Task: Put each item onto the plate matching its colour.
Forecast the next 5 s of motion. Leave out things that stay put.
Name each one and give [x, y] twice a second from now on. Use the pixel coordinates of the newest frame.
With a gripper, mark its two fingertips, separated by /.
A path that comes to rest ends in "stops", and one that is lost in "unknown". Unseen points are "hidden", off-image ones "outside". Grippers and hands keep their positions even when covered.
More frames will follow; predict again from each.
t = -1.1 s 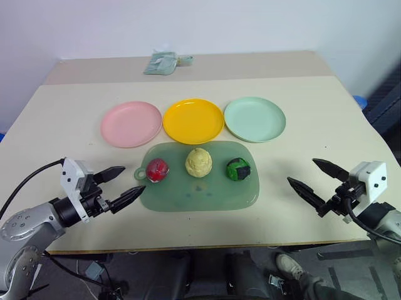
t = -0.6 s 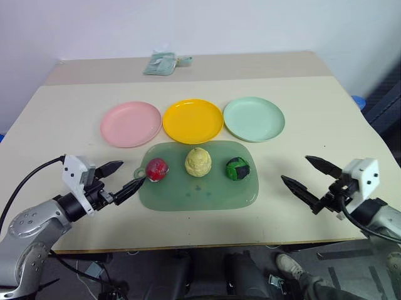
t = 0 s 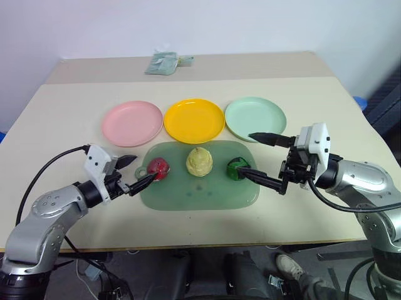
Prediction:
red round fruit: [157, 170] [157, 168] [158, 162] [121, 115] [123, 126] [120, 129] stops
pale yellow pear: [199, 163] [199, 163] [199, 163] [202, 161] [198, 161] [195, 161] [192, 157] [182, 133] [176, 109] [167, 115] [166, 114]
green and black ball: [238, 169] [238, 169] [238, 169] [241, 169] [236, 168] [233, 167] stops
left gripper: [138, 156]/[158, 172] [145, 155]/[164, 169] [149, 153]/[170, 162] [114, 110]/[130, 112] [120, 124]/[146, 129] [133, 157]/[150, 177] [145, 189]/[153, 222] [143, 171]/[160, 197] [145, 159]/[166, 182] [148, 157]/[168, 181] [159, 155]/[175, 179]
right gripper: [248, 135]/[236, 169] [244, 145]/[236, 179] [243, 144]/[235, 179] [241, 129]/[230, 161] [225, 127]/[213, 157] [207, 136]/[197, 164] [193, 141]/[185, 165] [186, 119]/[175, 138] [187, 94]/[172, 109] [210, 95]/[192, 115] [237, 143]/[222, 166]

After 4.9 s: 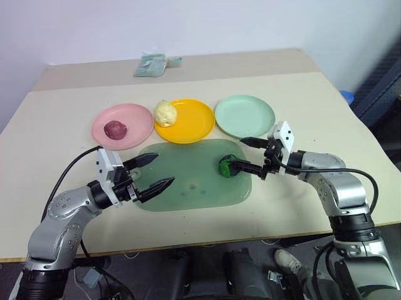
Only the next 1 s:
green and black ball: [230, 166] [232, 167] [229, 142]
left gripper: [159, 154]/[175, 178] [160, 159]/[175, 183] [156, 162]/[173, 186]
right gripper: [239, 140]/[223, 163] [228, 157]/[219, 177] [228, 134]/[219, 147]

